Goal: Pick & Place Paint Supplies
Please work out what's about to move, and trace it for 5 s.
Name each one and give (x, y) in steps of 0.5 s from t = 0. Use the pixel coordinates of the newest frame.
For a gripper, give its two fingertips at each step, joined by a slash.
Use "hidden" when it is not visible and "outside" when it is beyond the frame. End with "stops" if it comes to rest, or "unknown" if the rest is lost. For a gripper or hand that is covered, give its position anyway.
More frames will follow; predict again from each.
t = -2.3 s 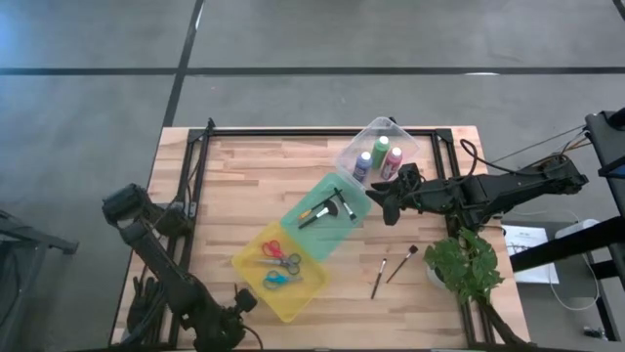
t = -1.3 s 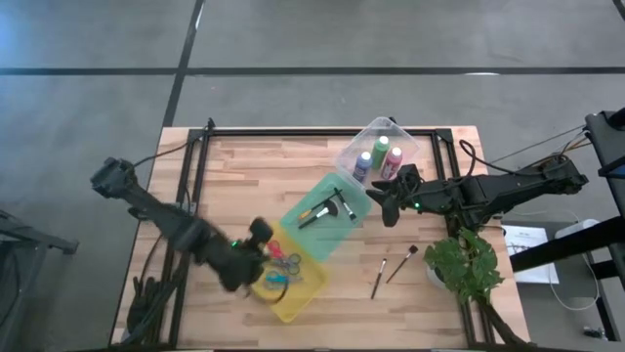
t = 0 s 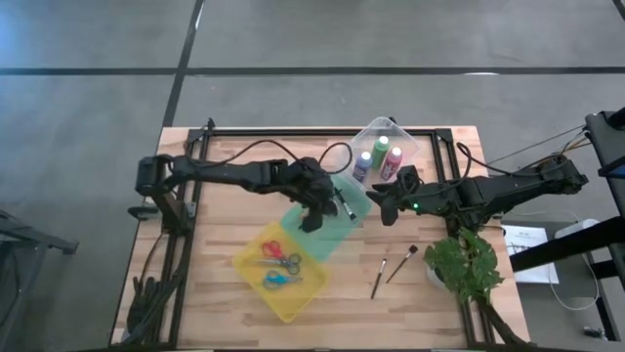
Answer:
thin black paintbrush: (328, 207) (326, 231) (320, 236) stops
flat paintbrush with silver ferrule: (379, 279) (379, 279) (379, 279) (379, 279) (379, 279) (372, 274) (356, 262) (340, 251) stops
robot's left gripper: (336, 209)/(336, 213) (327, 179)/(327, 193) (300, 161)/(302, 177) (293, 173)/(294, 188) (291, 177)/(293, 192) stops
robot's right gripper: (367, 193)/(372, 187) (366, 198)/(370, 192) (379, 225)/(383, 215) (404, 240)/(408, 230) (412, 245)/(414, 236) (413, 252)/(414, 242) (412, 254)/(413, 246) (408, 251)/(408, 251) (402, 254)/(402, 254) (368, 228)/(368, 228) (354, 205)/(355, 205)

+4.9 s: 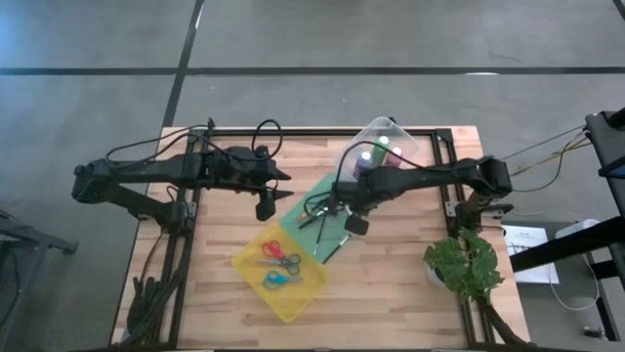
robot's right gripper: (356, 205)/(356, 205) (349, 208)/(350, 202) (342, 218)/(342, 217) (341, 226)/(341, 226) (345, 220)/(345, 220) (332, 220)/(332, 220) (323, 234)/(323, 233) (328, 245)/(328, 245) (329, 248)/(329, 248) (331, 241)/(331, 241) (341, 246)/(341, 246)

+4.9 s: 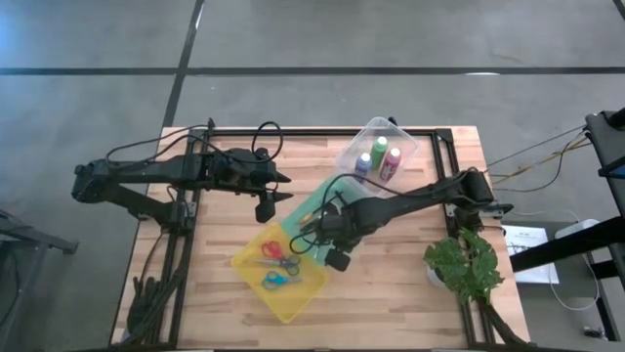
robot's right gripper: (340, 244)/(340, 244) (342, 248)/(342, 248) (344, 250)/(344, 250) (348, 244)/(348, 244) (346, 239)/(346, 238) (348, 240)/(348, 240) (347, 241)/(347, 241) (359, 247)/(359, 247) (360, 252)/(360, 252) (364, 256)/(362, 248) (360, 248)/(360, 244)

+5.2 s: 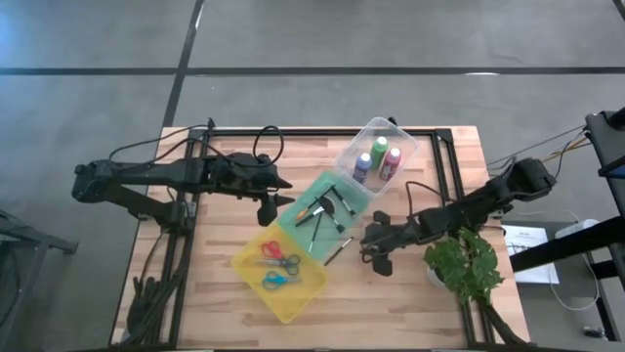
robot's right gripper: (360, 252)/(360, 244) (357, 250)/(357, 242) (359, 248)/(358, 241) (358, 248)/(357, 241) (358, 248)/(358, 242) (358, 248)/(358, 241) (358, 252)/(358, 239) (357, 248)/(357, 241) (352, 250)/(352, 244) (352, 242)/(352, 236) (351, 243)/(351, 237)

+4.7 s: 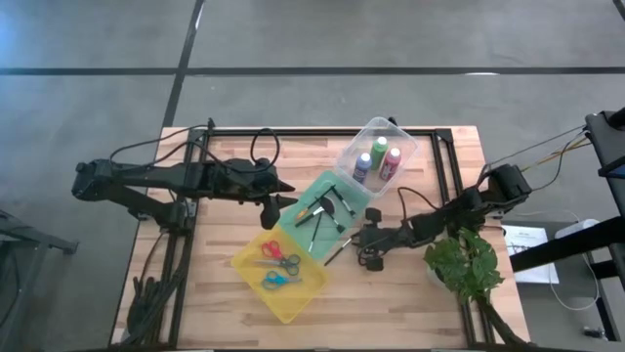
flat paintbrush with silver ferrule: (339, 251) (339, 252) (343, 259) (345, 262) (355, 273) (359, 264) (351, 258) (339, 220) (325, 220) (317, 220) (321, 224)
robot's right gripper: (351, 243)/(351, 237) (352, 247)/(352, 241) (356, 258)/(355, 252) (362, 259)/(361, 257) (370, 267)/(370, 267) (376, 258)/(376, 258) (369, 253)/(369, 253) (356, 218)/(356, 218) (344, 216)/(344, 215) (335, 216)/(335, 216) (336, 219)/(337, 213)

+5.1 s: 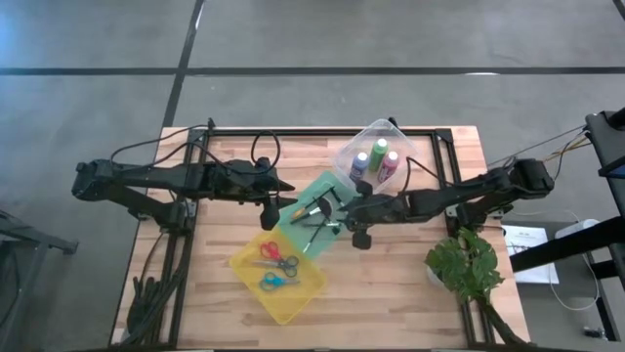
robot's left gripper: (295, 189)/(297, 201) (300, 173)/(303, 180) (324, 148)/(324, 148) (339, 152)/(339, 152) (335, 159)/(335, 159) (308, 167)/(308, 167) (281, 194)/(281, 194) (289, 206)/(289, 206) (297, 209)/(297, 209) (293, 202)/(293, 202) (300, 206)/(300, 206)
robot's right gripper: (337, 220)/(337, 212) (361, 181)/(362, 180) (381, 172)/(381, 172) (390, 180)/(390, 180) (403, 180)/(404, 180) (416, 184)/(416, 184) (413, 187)/(413, 187) stops

